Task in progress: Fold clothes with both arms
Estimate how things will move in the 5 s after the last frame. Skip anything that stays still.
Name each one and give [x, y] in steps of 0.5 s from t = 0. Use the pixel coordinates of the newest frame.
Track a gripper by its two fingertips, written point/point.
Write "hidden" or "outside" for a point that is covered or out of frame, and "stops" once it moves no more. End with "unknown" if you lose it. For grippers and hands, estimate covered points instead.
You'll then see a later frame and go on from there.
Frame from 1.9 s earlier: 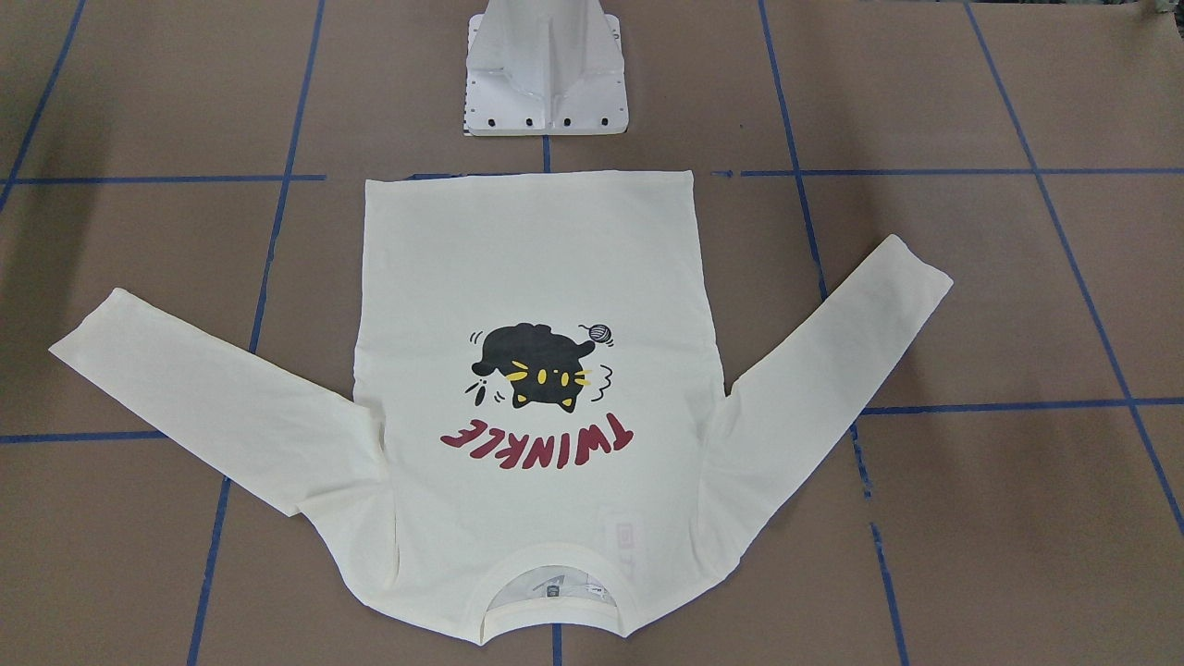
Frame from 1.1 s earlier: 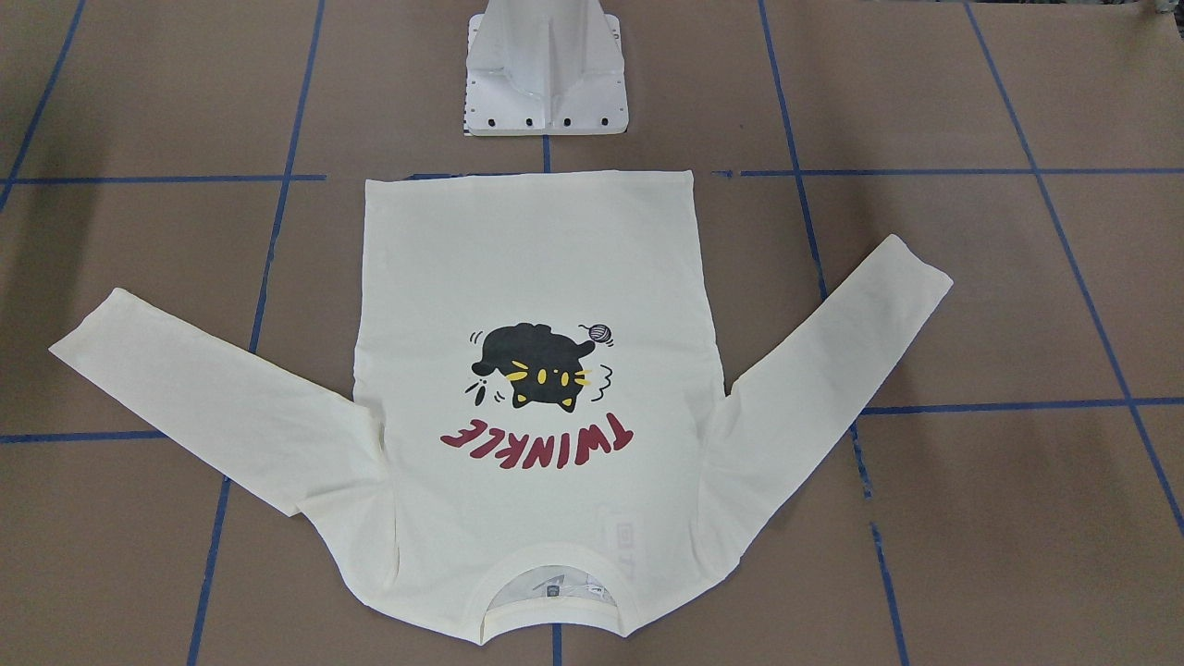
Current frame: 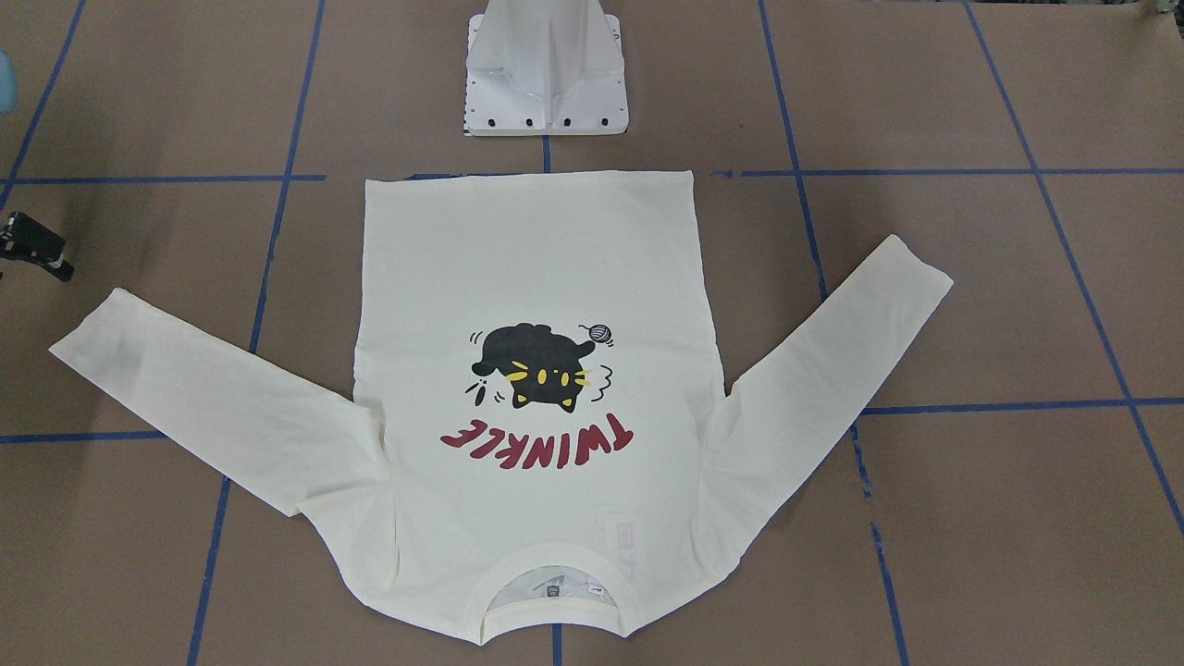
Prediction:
cream long-sleeved cat shirt: [529, 400] [529, 400] [529, 400] [529, 400] [529, 400] [529, 400] [530, 401] [542, 402] [558, 403] [565, 403] [569, 402]
robot's right gripper: [67, 276]/[1, 281] [88, 307]/[23, 310] [113, 312]/[47, 316] [119, 318]/[54, 322] [119, 319]/[56, 323] [110, 325]/[87, 327] [109, 327]/[107, 327] [171, 356]/[169, 356] [343, 412]/[340, 412] [584, 440]/[581, 440] [667, 427]/[664, 427]

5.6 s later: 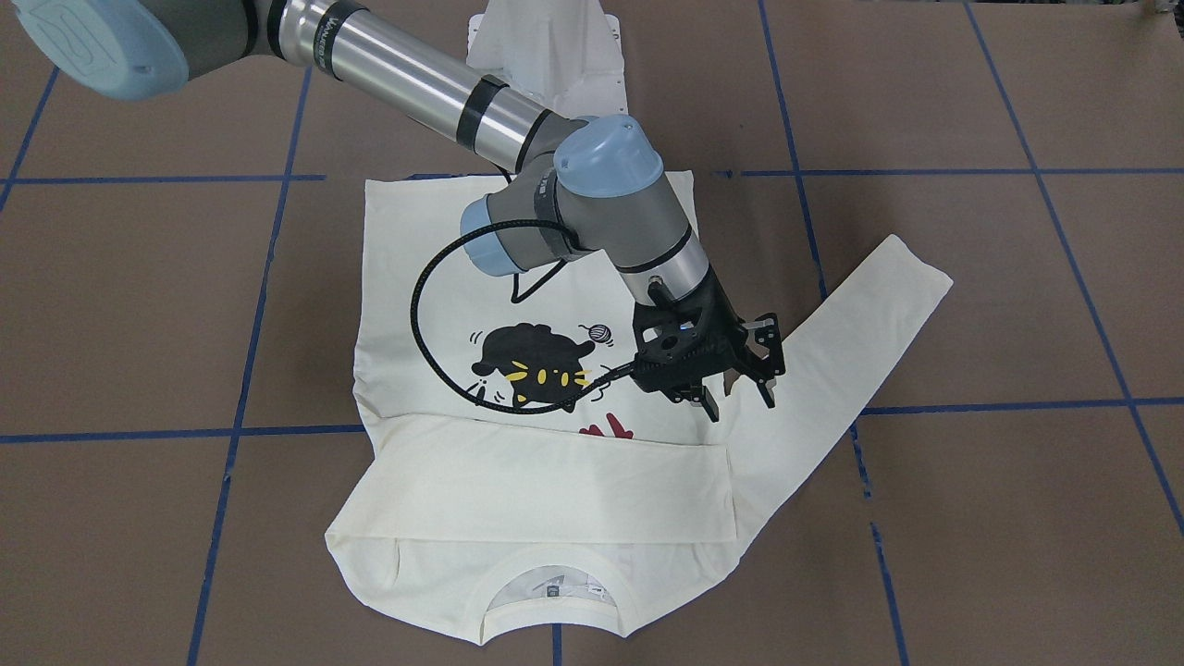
robot's left gripper: outside outside/[1179, 300] [1101, 319]/[1038, 322] [955, 268]/[910, 285] [950, 257]/[909, 280] [951, 257]/[909, 280] [946, 258]/[904, 282] [938, 260]/[901, 280] [927, 266]/[904, 279] [907, 269]/[905, 270] [882, 264]/[880, 265]
robot's right gripper: [766, 406]/[720, 418] [756, 398]/[679, 413] [591, 383]/[512, 390] [363, 388]/[280, 393] [193, 360]/[106, 372] [168, 353]/[81, 366] [167, 352]/[80, 366] [167, 352]/[80, 366] [168, 351]/[81, 365] [164, 351]/[77, 365] [142, 346]/[55, 357]

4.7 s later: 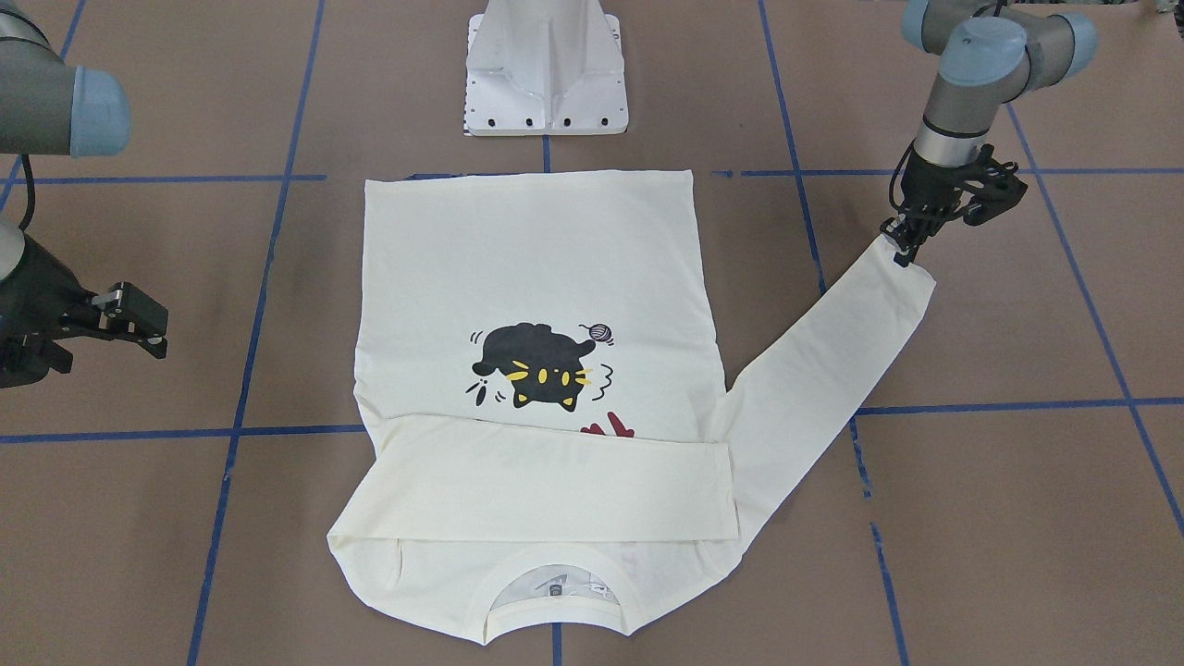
cream long-sleeved cat shirt: [574, 401] [572, 403] [560, 406] [548, 408] [541, 406] stops
robot's left gripper: [901, 264]/[899, 265] [879, 278]/[877, 279] [839, 320]/[836, 321] [644, 359]/[641, 359] [468, 400]/[465, 400] [423, 399]/[420, 399] [331, 360]/[295, 366] [355, 360]/[271, 369] [443, 407]/[362, 415] [580, 471]/[505, 481] [701, 525]/[626, 544]
robot's right gripper: [161, 351]/[74, 365] [120, 339]/[34, 346] [66, 303]/outside [59, 298]/outside [61, 299]/outside [63, 302]/outside [68, 303]/outside [70, 305]/outside [121, 314]/[43, 312] [185, 314]/[110, 311] [192, 315]/[117, 312]

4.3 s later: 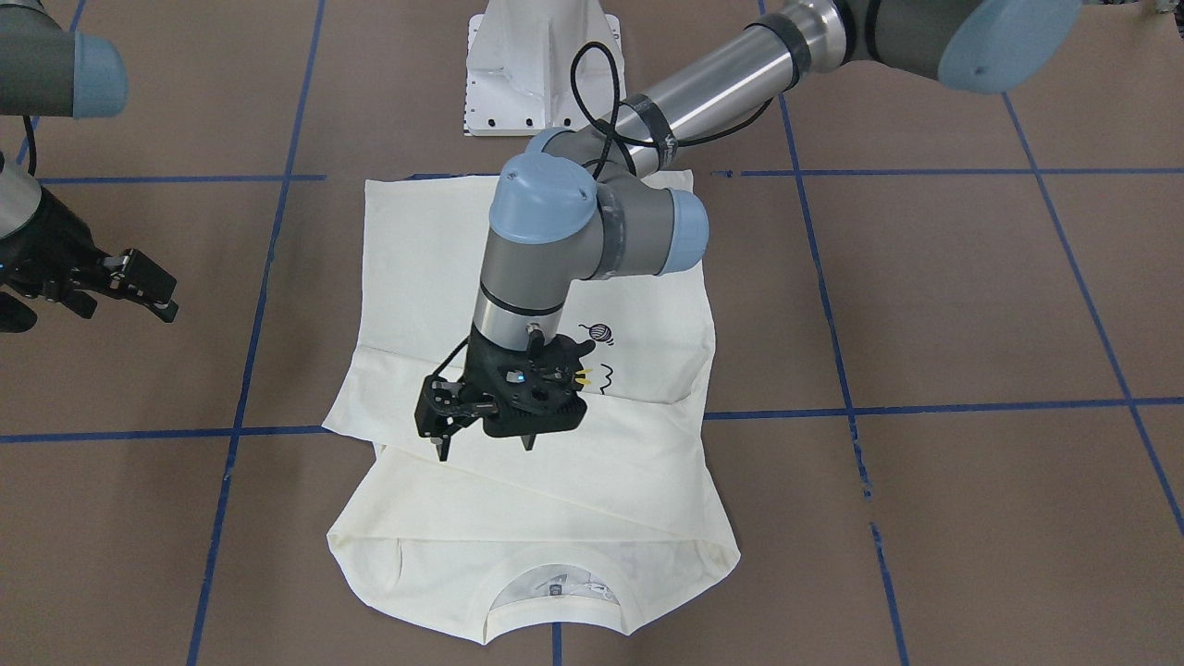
cream long-sleeved cat shirt: [533, 403] [533, 403] [533, 403] [533, 403] [533, 403] [541, 408] [554, 417] [568, 425] [575, 429] stops
robot's left gripper: [518, 444]/[441, 452] [648, 504]/[574, 519] [748, 534]/[675, 554] [760, 528]/[693, 547] [742, 528]/[690, 542] [719, 539]/[715, 540] [727, 545]/[725, 545] [779, 556]/[778, 557] [807, 560]/[784, 565] [827, 517]/[756, 523] [828, 372]/[755, 368]
robot's right gripper: [169, 315]/[93, 312] [190, 315]/[115, 311] [193, 315]/[118, 312] [194, 315]/[119, 312] [194, 315]/[119, 312] [194, 316]/[119, 313] [194, 317]/[119, 313] [198, 317]/[123, 314] [198, 318]/[124, 315] [221, 310]/[147, 307] [343, 264]/[275, 259]

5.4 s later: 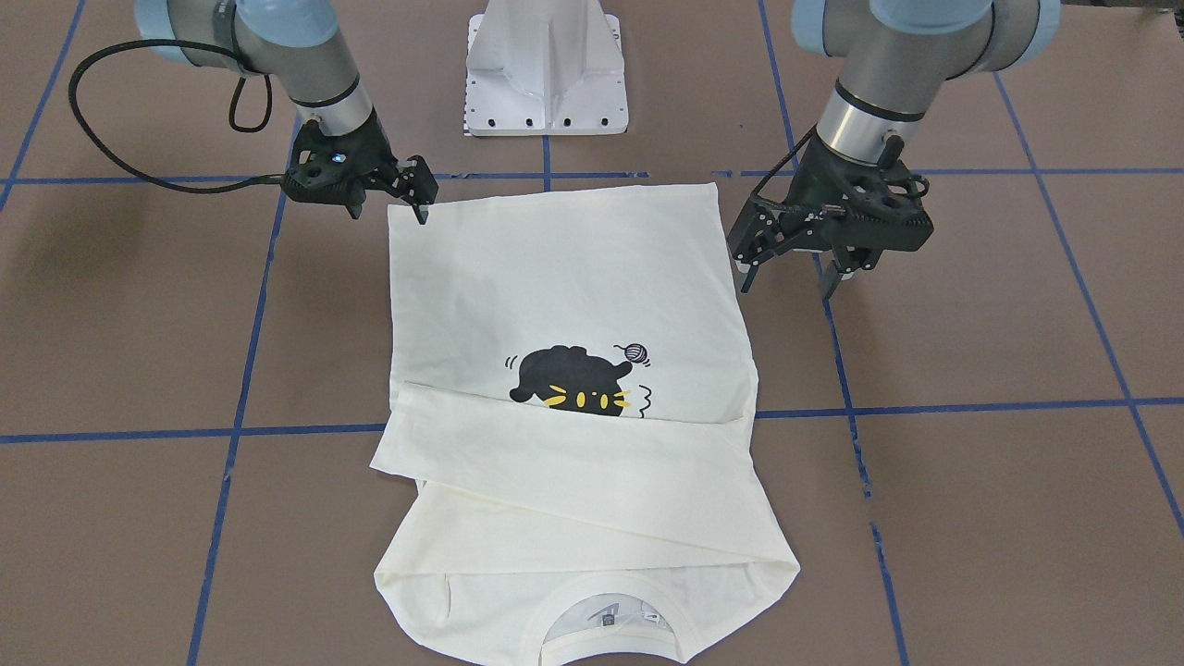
robot's left gripper: [820, 297]/[745, 291] [806, 285]/[732, 278] [792, 280]/[718, 273] [790, 280]/[717, 272] [791, 280]/[718, 272] [770, 267]/[701, 263] [726, 215]/[668, 221] [740, 204]/[690, 213] [729, 192]/[683, 201] stops
robot's right gripper: [419, 223]/[358, 218] [439, 208]/[382, 202] [429, 215]/[372, 206] [423, 218]/[377, 210] [404, 216]/[399, 215] [411, 209]/[410, 209] [422, 192]/[420, 192] stops

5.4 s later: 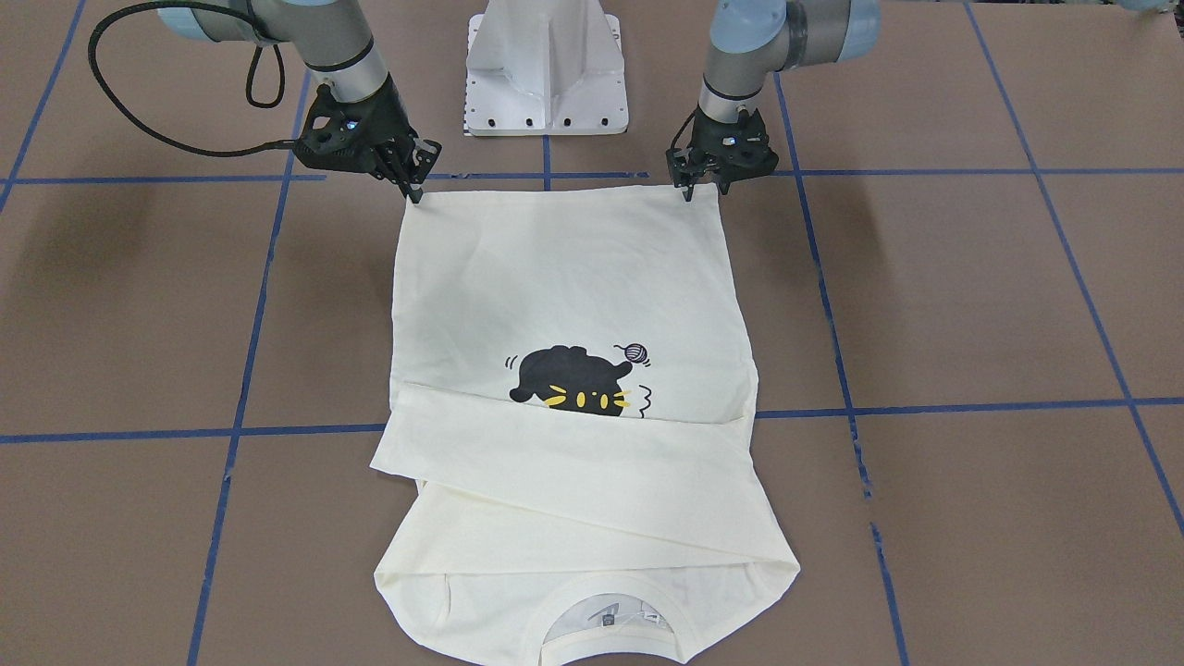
cream long-sleeved cat shirt: [577, 429] [576, 424] [575, 419] [574, 415] [557, 348] [547, 279] [539, 236] [542, 282] [543, 307] [541, 317] [540, 324]
robot's left gripper: [719, 193]/[686, 199] [717, 196]/[690, 201] [701, 195]/[697, 196] [692, 171]/[688, 171] [682, 100]/[678, 99] [669, 3]/[665, 2] [666, 22]/[661, 21] [695, 136]/[690, 136] [710, 249]/[706, 249] [720, 321]/[716, 322] [729, 346]/[724, 347]
robot's right gripper: [417, 200]/[416, 200] [416, 201]/[415, 201] [415, 202]/[413, 202] [392, 183]/[390, 183] [367, 95]/[365, 95] [360, 9]/[358, 10] [373, 87]/[371, 87] [338, 199]/[336, 199] [365, 280]/[363, 280] [367, 328]/[365, 328] [358, 359]/[356, 359]

